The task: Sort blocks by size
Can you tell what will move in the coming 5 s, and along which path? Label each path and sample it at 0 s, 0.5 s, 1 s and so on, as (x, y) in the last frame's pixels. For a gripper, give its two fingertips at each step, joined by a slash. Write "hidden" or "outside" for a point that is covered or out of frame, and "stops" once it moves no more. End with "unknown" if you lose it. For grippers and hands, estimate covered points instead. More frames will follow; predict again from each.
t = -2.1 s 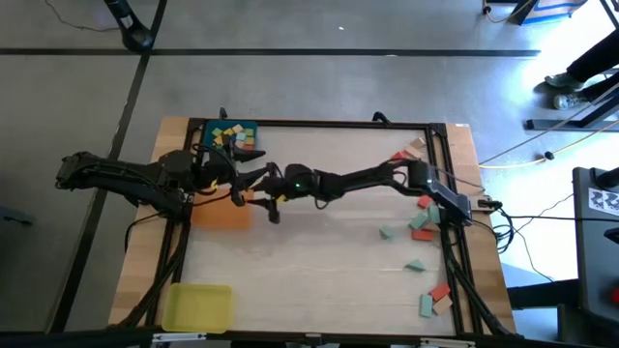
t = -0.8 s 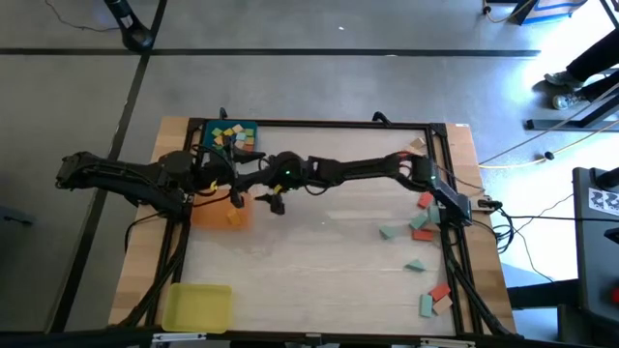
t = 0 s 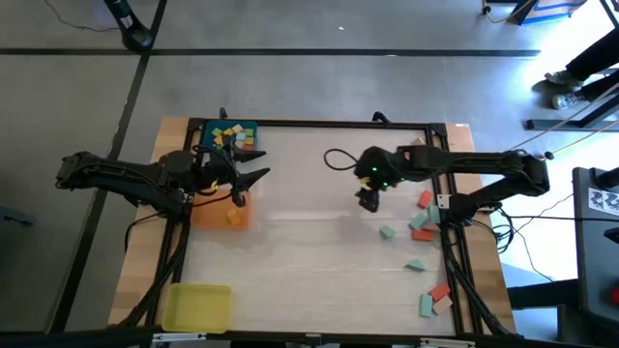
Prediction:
teal triangular block: (387, 232) (387, 232) hidden hidden hidden hidden (280, 178) hidden hidden (230, 202) (230, 204)
robot's right gripper: (355, 195)/(359, 182) (380, 222)/(391, 212) (386, 238)/(398, 228) (383, 242)/(393, 235) (386, 239)/(391, 233) (332, 209)/(335, 201) (282, 185)/(283, 178) (250, 186)/(251, 178) (233, 198)/(234, 189) (236, 203)/(238, 189) (256, 197)/(257, 182)

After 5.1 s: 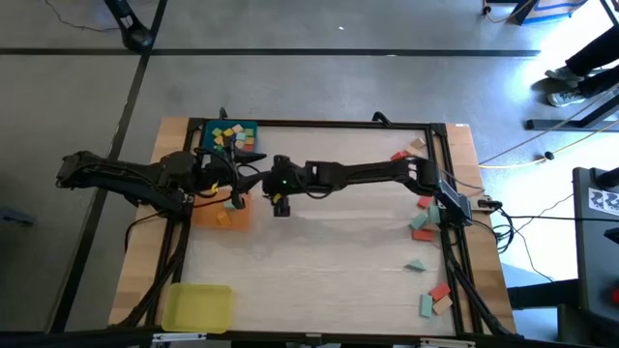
robot's right gripper: (263, 195)/(264, 180) (303, 187)/(304, 172) (349, 190)/(351, 174) (381, 215)/(386, 199) (405, 245)/(414, 233) (408, 250)/(414, 237) (407, 268)/(412, 255) (415, 273)/(417, 258) (413, 271)/(416, 260) (408, 270)/(409, 263) (368, 237)/(370, 229)

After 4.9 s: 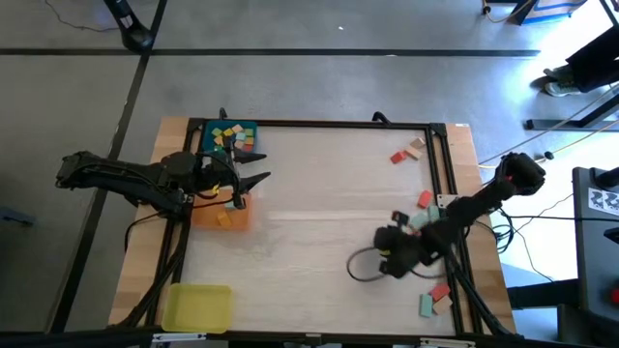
teal triangular block: hidden hidden hidden (253, 197) hidden (241, 206) stops
robot's right gripper: (376, 246)/(378, 238) (333, 204)/(335, 196) (287, 197)/(288, 190) (243, 204)/(243, 196) (235, 210)/(234, 196) (265, 206)/(263, 190) (314, 189)/(316, 173) (374, 156)/(386, 144) (393, 154)/(406, 148) (387, 165)/(400, 158) (372, 177)/(383, 168)

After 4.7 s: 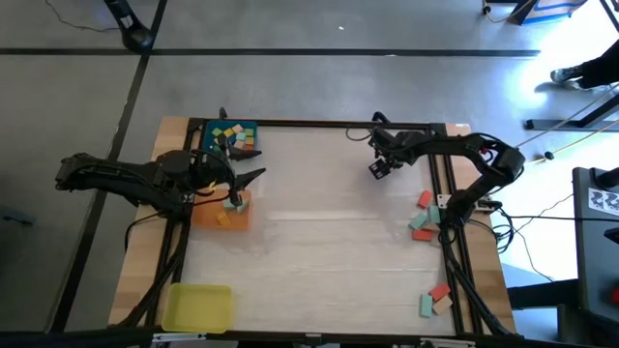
small red block: hidden hidden hidden hidden (319, 167) (290, 174) hidden (239, 220) stops
robot's right gripper: (383, 169)/(395, 161) (377, 176)/(385, 164) (377, 180)/(374, 166) (375, 181)/(373, 171) (352, 176)/(352, 168) (288, 177)/(289, 169) (248, 189)/(248, 181) (234, 201)/(234, 189) (271, 195)/(270, 182) (332, 187)/(333, 174) (382, 187)/(388, 176)

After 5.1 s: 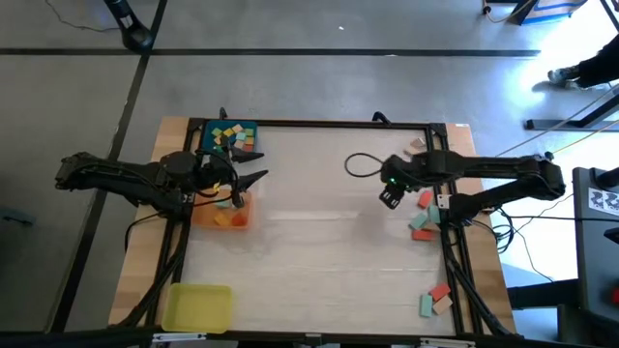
red rectangular block: (425, 199) (425, 199) (425, 199) hidden hidden hidden hidden hidden hidden hidden (276, 217)
robot's right gripper: (388, 188)/(397, 179) (408, 200)/(418, 194) (425, 198)/(426, 198) (413, 198)/(413, 198) (369, 206)/(369, 205) (373, 201)/(377, 198) (369, 202)/(382, 196) (369, 204)/(377, 199) (366, 203)/(371, 197) (323, 199)/(326, 193) (288, 214)/(289, 207)

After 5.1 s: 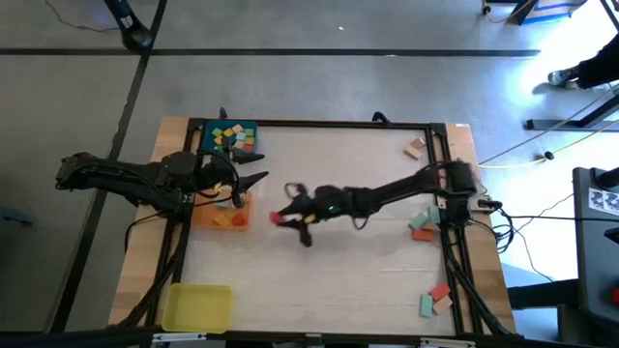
red rectangular block: (276, 217) (251, 246) (227, 274) (219, 287) (243, 255) (255, 241) (257, 238) (257, 238) (257, 238) (257, 238) hidden
robot's left gripper: (265, 157)/(268, 171) (265, 158)/(268, 172) (265, 157)/(268, 172) (265, 158)/(269, 172) (266, 159)/(269, 173) (262, 157)/(265, 172) (259, 171)/(261, 185) (242, 217)/(246, 227) (250, 235)/(256, 245) (251, 238)/(261, 244) (256, 233)/(266, 238)
robot's right gripper: (278, 223)/(278, 216) (231, 251)/(230, 243) (218, 283)/(214, 275) (220, 293)/(215, 284) (220, 295)/(214, 284) (235, 276)/(231, 266) (299, 256)/(296, 245) (323, 228)/(323, 217) (337, 203)/(339, 194) (344, 188)/(347, 181) (342, 190)/(346, 183)

